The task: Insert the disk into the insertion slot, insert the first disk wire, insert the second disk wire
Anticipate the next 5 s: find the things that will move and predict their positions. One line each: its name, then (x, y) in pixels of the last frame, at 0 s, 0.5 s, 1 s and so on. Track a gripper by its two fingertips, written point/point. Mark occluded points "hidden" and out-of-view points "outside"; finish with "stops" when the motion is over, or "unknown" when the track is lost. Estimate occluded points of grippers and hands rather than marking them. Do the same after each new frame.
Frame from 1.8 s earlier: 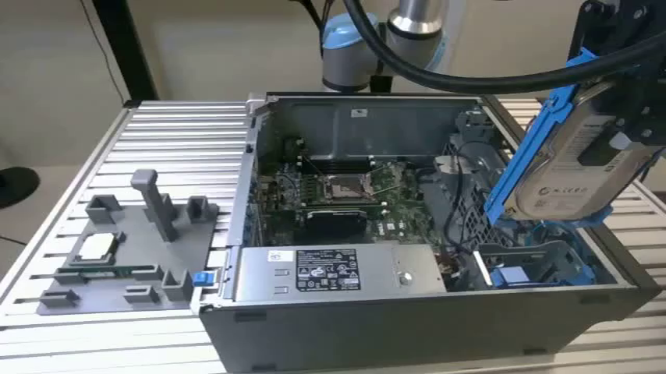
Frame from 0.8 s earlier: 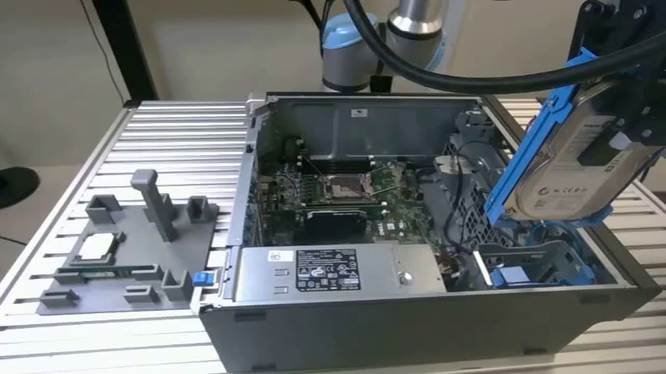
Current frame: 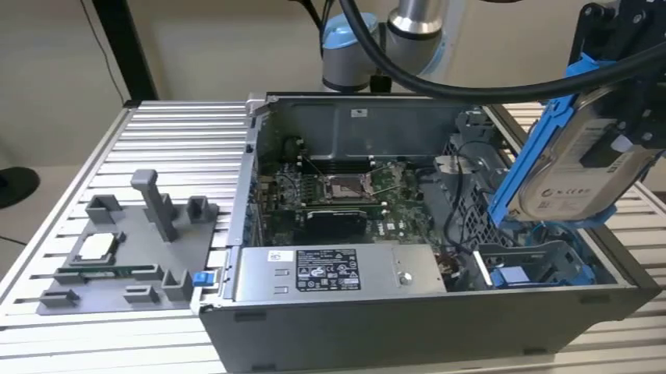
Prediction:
hard disk in blue caddy: (581, 148) (580, 152) (580, 157) (579, 159) (575, 163) (570, 168) (568, 174) (566, 180) (565, 187) (563, 193) (562, 200)
gripper: (581, 156)/(581, 156) (581, 159)/(581, 159) (579, 163)/(579, 163) (578, 165)/(578, 165) (576, 168)/(576, 168) (570, 173)/(570, 173) (570, 178)/(570, 178) (570, 184)/(570, 184) (569, 188)/(569, 188) (566, 193)/(566, 193) (566, 199)/(566, 199)

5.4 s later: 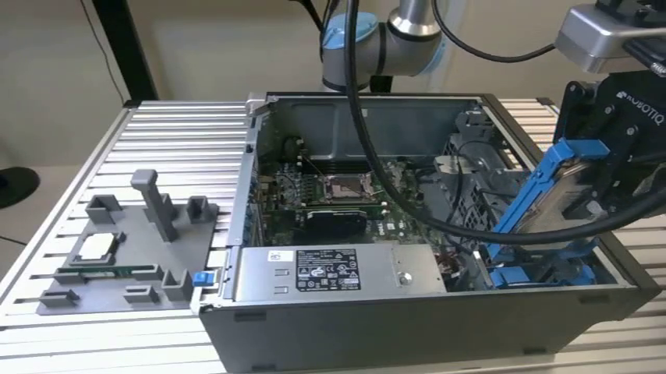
hard disk in blue caddy: (561, 205) (558, 210) (554, 215) (551, 220) (547, 225) (543, 231) (540, 235) (538, 240) (535, 244) (530, 252) (523, 262)
gripper: (564, 206)/(564, 206) (560, 211)/(560, 211) (558, 215)/(558, 215) (555, 218)/(555, 218) (551, 224)/(551, 224) (546, 229)/(546, 229) (542, 235)/(542, 235) (539, 239)/(539, 239) (539, 239)/(539, 239) (527, 198)/(569, 267) (531, 193)/(574, 262)

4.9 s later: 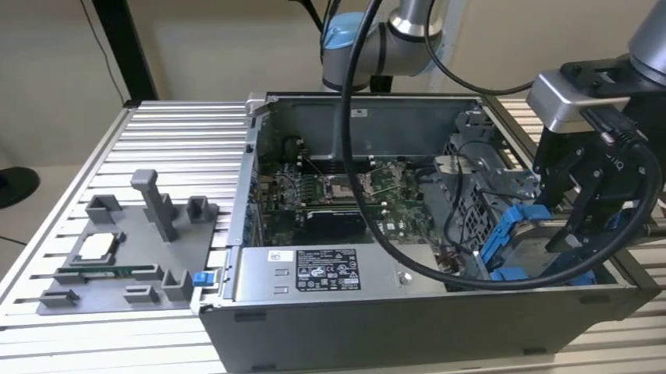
hard disk in blue caddy: (524, 259) (516, 274) (511, 284) stops
gripper: (531, 193)/(574, 262) (535, 186)/(579, 256) (544, 173)/(592, 243) (544, 165)/(592, 234) (536, 160)/(581, 226) (530, 163)/(574, 228) (525, 167)/(569, 230) (521, 168)/(565, 230) (517, 167)/(560, 228) stops

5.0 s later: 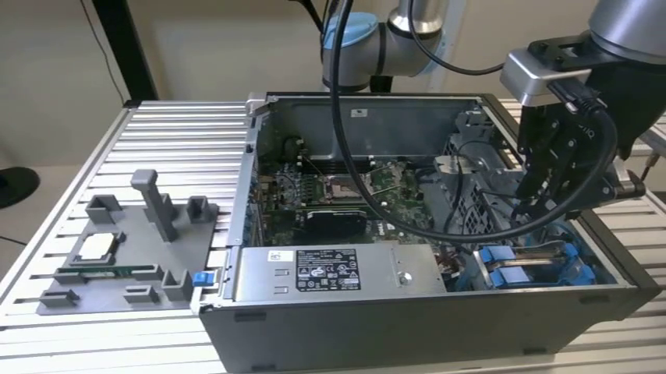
gripper: (515, 168)/(558, 229) (529, 204)/(529, 204) (529, 203)/(529, 203) (529, 204)/(529, 204) (527, 202)/(527, 202) (527, 203)/(527, 203) (530, 205)/(530, 205) (533, 208)/(533, 208) (536, 211)/(536, 211) (539, 216)/(539, 216) (541, 219)/(541, 219)

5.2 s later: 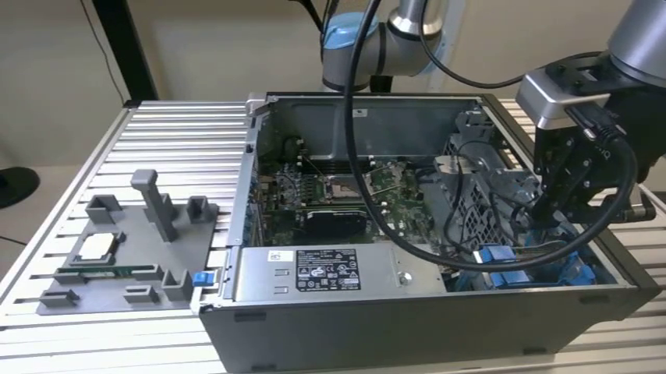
gripper: (541, 219)/(541, 219) (541, 219)/(541, 219) (539, 221)/(539, 221) (538, 223)/(538, 223) (543, 227)/(543, 227) (550, 230)/(550, 230) (555, 231)/(555, 231) stops

